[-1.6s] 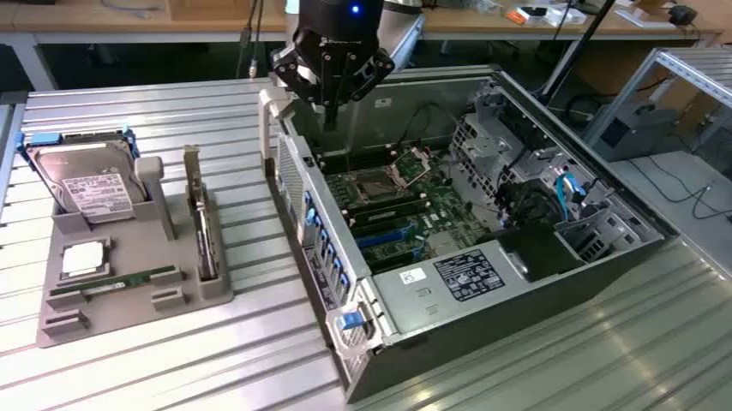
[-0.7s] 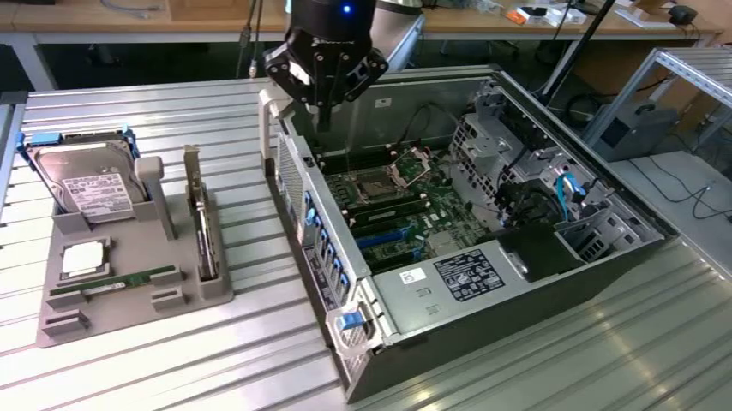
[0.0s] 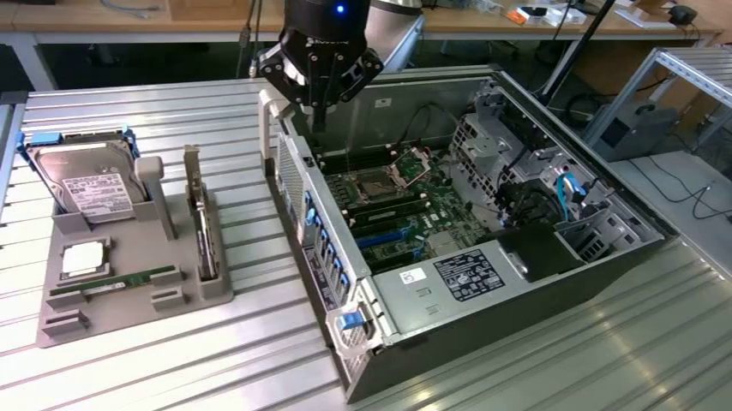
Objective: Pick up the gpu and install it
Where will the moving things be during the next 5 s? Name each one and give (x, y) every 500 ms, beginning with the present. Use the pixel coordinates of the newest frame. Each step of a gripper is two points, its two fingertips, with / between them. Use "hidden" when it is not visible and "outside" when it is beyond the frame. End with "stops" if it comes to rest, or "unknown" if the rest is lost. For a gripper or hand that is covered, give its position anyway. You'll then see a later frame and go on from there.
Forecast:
gripper: (316, 127)/(316, 127) (313, 127)/(312, 127) (311, 127)/(311, 127) (308, 127)/(308, 128) (306, 128)/(305, 128) (303, 128)/(302, 128) (301, 128)/(301, 128) (299, 129)/(299, 129) stops

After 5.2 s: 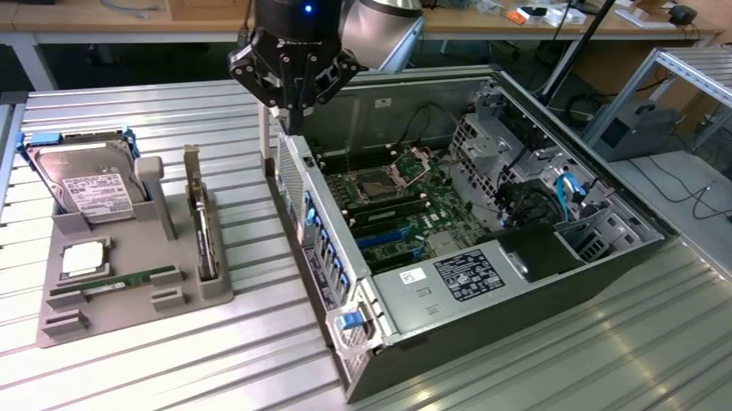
gripper: (294, 129)/(293, 129) (293, 129)/(292, 129) (291, 130)/(291, 130) (290, 130)/(289, 130) (288, 130)/(287, 130) (285, 130)/(284, 130) (283, 131)/(282, 131) (280, 131)/(280, 131) (278, 131)/(278, 131) (276, 132)/(276, 132) (270, 132)/(269, 132)

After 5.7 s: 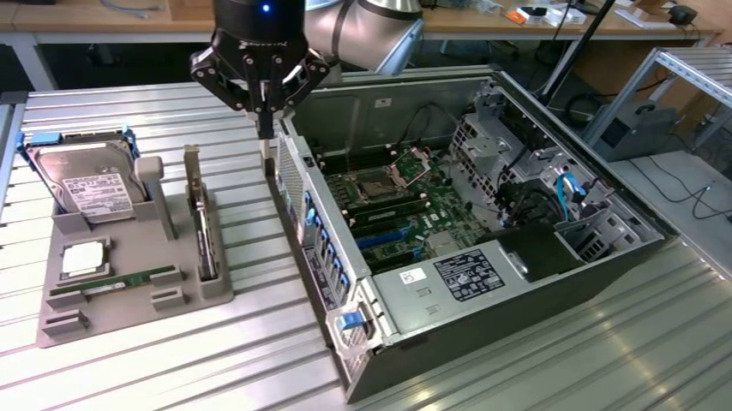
gripper: (265, 133)/(265, 133) (263, 133)/(263, 133) (261, 133)/(261, 134) (259, 134)/(258, 134) (257, 134)/(256, 134) (255, 134)/(254, 134) (253, 135)/(253, 135) (251, 135)/(251, 135) stops

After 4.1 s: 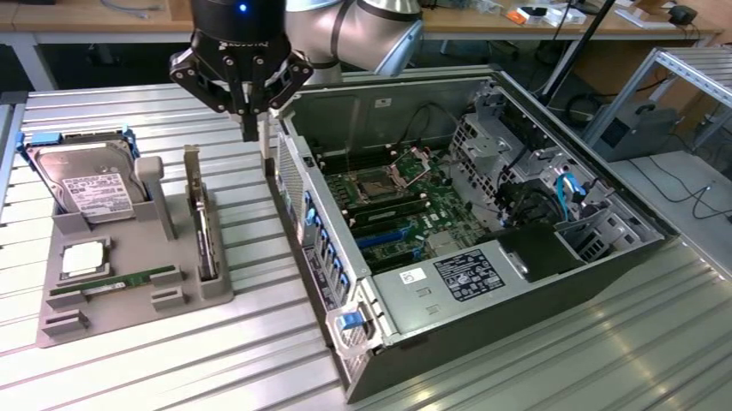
gripper: (250, 135)/(249, 135) (248, 135)/(248, 135) (247, 136)/(247, 136) (246, 136)/(245, 136) (244, 136)/(243, 136) (241, 136)/(240, 137) (236, 137)/(236, 137) (233, 138)/(232, 138) (230, 138)/(229, 138) (224, 139)/(223, 139) (223, 139)/(223, 139)

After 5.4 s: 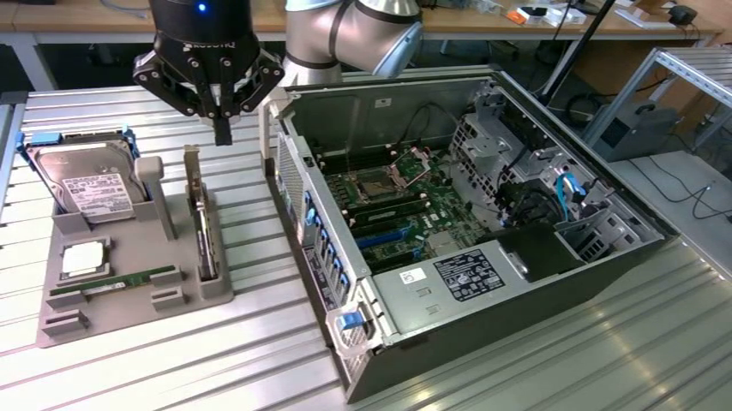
gripper: (223, 139)/(223, 139) (224, 139)/(223, 139) (237, 137)/(209, 140) (239, 137)/(207, 140) (234, 138)/(202, 140) (221, 142)/(188, 144) (209, 144)/(176, 147) (203, 146)/(169, 149) (195, 148)/(161, 151) (186, 150)/(152, 153) (179, 151)/(145, 154)

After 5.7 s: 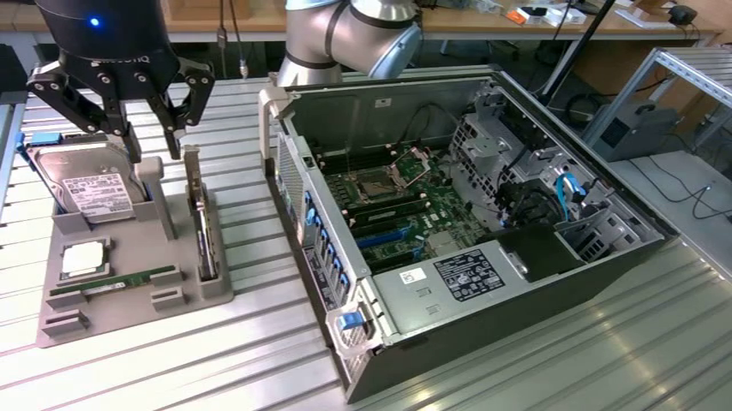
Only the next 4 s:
gripper: (174, 152)/(139, 155) (169, 153)/(134, 156) (164, 155)/(129, 158) (163, 158)/(128, 161) (163, 160)/(127, 163) (163, 163)/(128, 167) (165, 168)/(130, 171) (171, 171)/(137, 174) (175, 174)/(142, 177)

